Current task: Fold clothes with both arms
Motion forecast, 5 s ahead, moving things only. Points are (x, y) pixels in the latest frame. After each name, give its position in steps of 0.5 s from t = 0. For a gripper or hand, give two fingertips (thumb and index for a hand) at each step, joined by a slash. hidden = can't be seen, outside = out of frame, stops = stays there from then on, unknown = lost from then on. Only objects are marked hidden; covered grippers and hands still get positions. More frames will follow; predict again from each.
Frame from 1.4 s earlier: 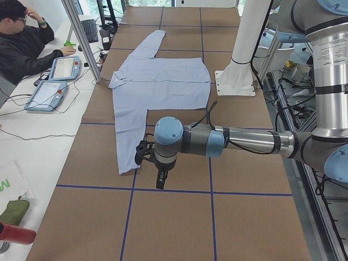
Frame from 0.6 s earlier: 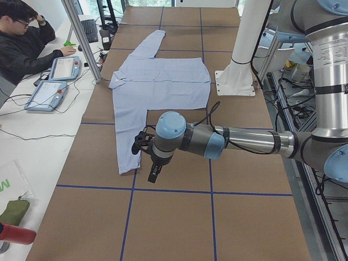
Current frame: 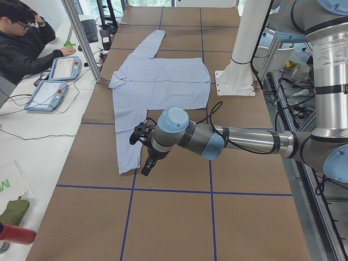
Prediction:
hand on the left: (32, 20)/(29, 15) (30, 22)/(27, 18) (29, 23)/(26, 20) (28, 25)/(25, 22) stops
robot's left gripper: (140, 167)/(151, 152) (123, 153)/(138, 140) (123, 153)/(139, 140) (126, 152)/(141, 140) (127, 153)/(142, 140) (127, 154)/(142, 141) (128, 156)/(143, 142) stops
robot's right gripper: (177, 1)/outside (171, 2)/outside (168, 9)/(167, 5) (163, 22)/(164, 19) (161, 30)/(162, 27) (162, 32)/(163, 29) (162, 33)/(163, 31) (162, 33)/(162, 33) (159, 32)/(159, 32) (144, 37)/(144, 37) (136, 49)/(136, 49)

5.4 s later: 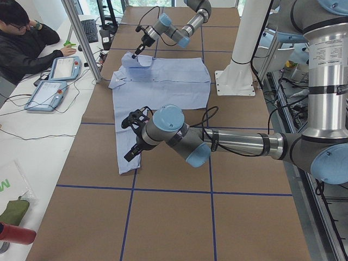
robot's left gripper: (129, 157)/(143, 144) (129, 157)/(143, 144) (129, 157)/(143, 144) (125, 158)/(140, 145) (123, 169)/(137, 155) (124, 170)/(135, 155) (128, 168)/(135, 154) (129, 171)/(134, 158) (131, 172)/(135, 162) (133, 170)/(137, 162) (135, 163)/(135, 162)
robot's right gripper: (133, 57)/(133, 57) (137, 69)/(137, 69) (140, 76)/(142, 72) (136, 66)/(141, 59) (143, 38)/(146, 32) (157, 15)/(156, 9) (161, 8)/(159, 2) stops

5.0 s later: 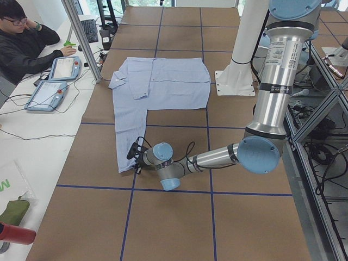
light blue striped shirt: (153, 92) (154, 91) (155, 89) (157, 87) (159, 85) stops
robot's left gripper: (135, 163)/(135, 162) (137, 147)/(137, 146) (134, 112)/(134, 112) (141, 78)/(141, 77) (145, 58)/(146, 57) (150, 58)/(150, 57) (157, 58)/(158, 57) (157, 57)/(159, 55) (155, 66)/(160, 58) (161, 71)/(169, 63) (173, 84)/(179, 73)
robot's right gripper: (161, 7)/(160, 1) (161, 6)/(160, 1) (162, 6)/(160, 1) (162, 7)/(160, 1) (162, 7)/(160, 1) (162, 7)/(160, 1) (162, 7)/(160, 1) (161, 7)/(160, 2) (161, 14)/(161, 10) (169, 26)/(171, 22) (183, 35)/(185, 31)

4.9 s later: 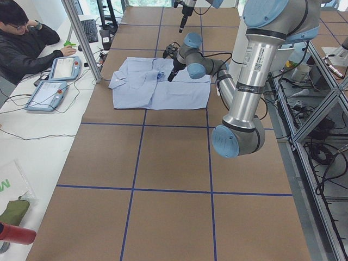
robot's left gripper: (168, 80)/(176, 71) (185, 92)/(189, 81) (196, 104)/(198, 93) (201, 108)/(201, 98) (203, 109)/(202, 102) (203, 109)/(202, 103) (203, 110)/(202, 104) (203, 108)/(203, 106) (203, 105)/(203, 104) (203, 104)/(203, 104) (203, 101)/(203, 101)
robot's right gripper: (179, 33)/(181, 29) (187, 39)/(189, 34) (187, 39)/(189, 35) (187, 39)/(189, 35) (187, 39)/(189, 35) (187, 39)/(190, 35) (188, 39)/(190, 35) (188, 40)/(190, 35) (191, 42)/(193, 38) (193, 45)/(195, 41) (196, 49)/(198, 47)

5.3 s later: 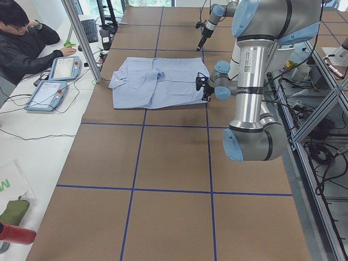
light blue striped shirt: (160, 83) (160, 83) (160, 83) (160, 83) (160, 83) (160, 82) (160, 82) (162, 80) (168, 78) (168, 81) (164, 83)
robot's left gripper: (203, 100)/(203, 100) (203, 99)/(203, 99) (203, 99)/(203, 99) (203, 99)/(203, 99) (203, 100)/(203, 99) (203, 98)/(203, 98) (203, 98)/(203, 98) (205, 90)/(205, 90) (215, 69)/(215, 69) (198, 72)/(199, 72) (172, 79)/(172, 79)
robot's right gripper: (197, 52)/(199, 49) (198, 56)/(200, 55) (200, 59)/(201, 57) (200, 61)/(201, 59) (199, 60)/(200, 58) (200, 60)/(200, 59) (200, 59)/(200, 59) (200, 52)/(200, 52) (205, 32)/(206, 32) (196, 32)/(196, 31) (174, 33)/(175, 33)

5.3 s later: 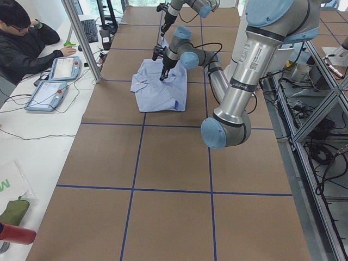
light blue striped shirt: (161, 83) (158, 84) (156, 84) (155, 85) (155, 85) (155, 85) (155, 85) (155, 85) (155, 85) (152, 87) (147, 91)
robot's left gripper: (162, 80)/(162, 80) (143, 87)/(143, 87) (134, 94)/(134, 94) (132, 100)/(132, 100) (138, 102)/(143, 96) (157, 107)/(163, 97) (173, 110)/(176, 99) (176, 109)/(178, 102) (178, 106)/(178, 105) (169, 107)/(169, 107) (137, 114)/(137, 114)
robot's right gripper: (163, 36)/(163, 36) (147, 44)/(147, 44) (142, 50)/(142, 50) (142, 51)/(142, 51) (141, 51)/(144, 48) (141, 50)/(145, 45) stops

